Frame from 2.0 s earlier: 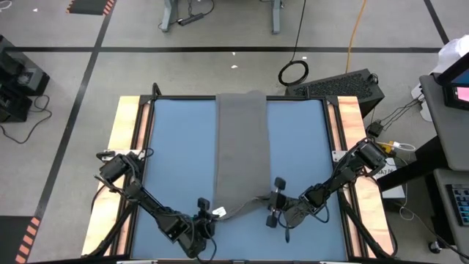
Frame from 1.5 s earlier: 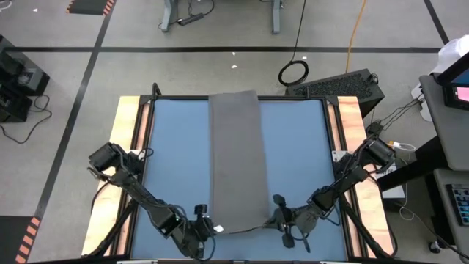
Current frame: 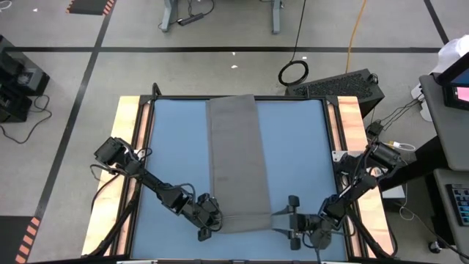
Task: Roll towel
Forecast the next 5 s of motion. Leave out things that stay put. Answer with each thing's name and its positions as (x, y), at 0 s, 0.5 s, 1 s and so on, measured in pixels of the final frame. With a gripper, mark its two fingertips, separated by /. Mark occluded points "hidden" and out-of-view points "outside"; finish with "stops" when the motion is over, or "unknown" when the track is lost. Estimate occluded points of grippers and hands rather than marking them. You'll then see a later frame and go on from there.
robot's left gripper: (219, 222)/(219, 223) (219, 222)/(219, 223) (219, 221)/(220, 223) (217, 215)/(217, 225) (220, 226)/(220, 240) (224, 223)/(224, 241) (222, 218)/(224, 232) (219, 231)/(219, 232) stops
robot's right gripper: (272, 228)/(272, 215) (267, 232)/(266, 217) (264, 230)/(264, 216) (264, 225)/(265, 218) (265, 225)/(265, 219) (265, 225)/(265, 219) (265, 227)/(265, 221) (264, 232)/(264, 227) (268, 242)/(266, 231) (260, 244)/(259, 232) (257, 237)/(258, 226)

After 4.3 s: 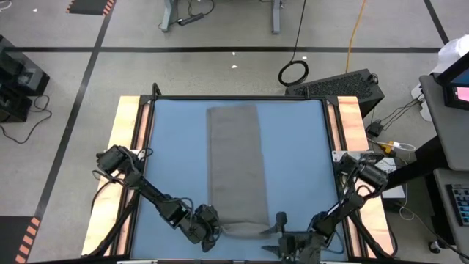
robot's left gripper: (220, 232)/(220, 233) (219, 233)/(219, 234) (218, 234)/(219, 234) (218, 234)/(219, 234) (219, 232)/(219, 234) (215, 229)/(216, 239) (217, 235)/(216, 248) (218, 230)/(219, 242) (220, 231)/(220, 232) (223, 231)/(223, 231) (224, 231)/(224, 231)
robot's right gripper: (262, 247)/(260, 233) (258, 240)/(258, 229) (257, 238)/(257, 227) (257, 237)/(259, 224) (256, 232)/(257, 223) (256, 232)/(256, 231) (253, 228)/(253, 227) (251, 227)/(251, 226) (254, 233)/(254, 231) (264, 252)/(263, 239) (258, 243)/(257, 231)

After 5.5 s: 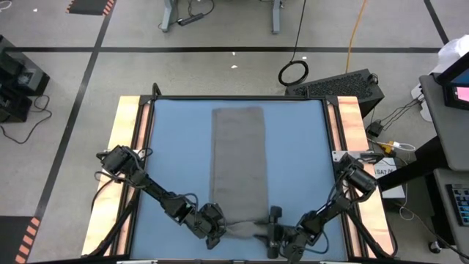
robot's left gripper: (224, 231)/(224, 232) (223, 226)/(224, 232) (218, 221)/(218, 235) (217, 234)/(216, 248) (214, 222)/(214, 241) (218, 218)/(219, 232) (218, 230)/(218, 232) (219, 233)/(219, 234) (219, 232)/(219, 233) (218, 228)/(218, 230) (212, 228)/(213, 239)
robot's right gripper: (254, 233)/(255, 221) (254, 227)/(255, 225) (252, 229)/(252, 229) (248, 227)/(248, 226) (247, 226)/(248, 225) (247, 226)/(248, 225) (251, 234)/(252, 229) (259, 245)/(261, 229) (249, 242)/(249, 231) (247, 232)/(247, 230) (245, 230)/(245, 229)

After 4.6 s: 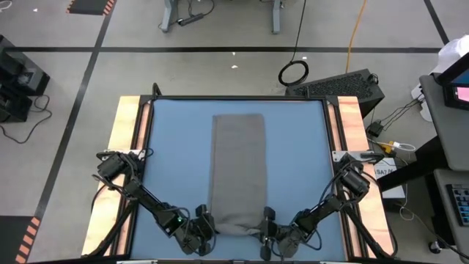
robot's left gripper: (218, 227)/(218, 230) (208, 227)/(209, 238) (208, 225)/(209, 237) (215, 219)/(216, 239) (216, 221)/(217, 237) (218, 226)/(219, 231) stops
robot's right gripper: (246, 232)/(246, 232) (245, 229)/(245, 229) (244, 229)/(244, 229) (244, 229)/(244, 229) (244, 230)/(244, 229) (251, 240)/(252, 230) (261, 249)/(262, 230) (250, 246)/(251, 228) (250, 244)/(252, 227) (248, 242)/(252, 224) (247, 236)/(249, 228)

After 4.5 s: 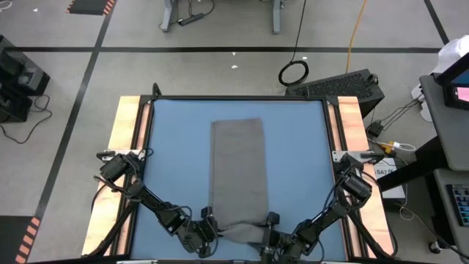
robot's left gripper: (219, 234)/(219, 236) (219, 231)/(219, 233) (211, 220)/(212, 233) (215, 228)/(214, 244) (220, 228)/(218, 243) (219, 233)/(218, 243) (219, 234)/(217, 245) (221, 237)/(219, 246) (224, 241)/(224, 242) (233, 224)/(233, 225) (230, 223)/(230, 224)
robot's right gripper: (248, 242)/(252, 224) (247, 236)/(249, 228) (247, 235)/(247, 235) (245, 240)/(245, 239) (242, 239)/(243, 238) (242, 238)/(242, 237) (243, 240)/(243, 239) (243, 239)/(244, 238) (252, 253)/(252, 240) (264, 254)/(265, 234) (260, 244)/(263, 226)

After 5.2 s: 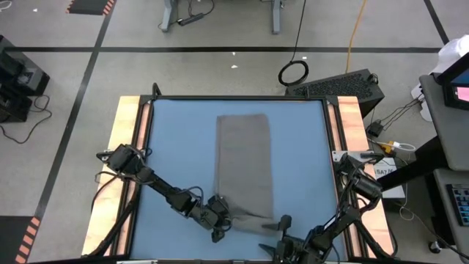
robot's left gripper: (229, 223)/(230, 224) (227, 225)/(228, 226) (227, 225)/(227, 226) (223, 225)/(224, 236) (218, 224)/(216, 242) (222, 228)/(220, 246) (223, 226)/(222, 242) (224, 221)/(224, 230) (225, 229)/(225, 231) stops
robot's right gripper: (259, 243)/(262, 226) (254, 233)/(259, 216) (255, 233)/(258, 219) (255, 230)/(256, 226) (253, 230)/(253, 229) (249, 231)/(250, 231) (246, 232)/(246, 231) (245, 233)/(246, 232) (251, 242)/(251, 226) (255, 252)/(255, 232) (249, 240)/(251, 226)

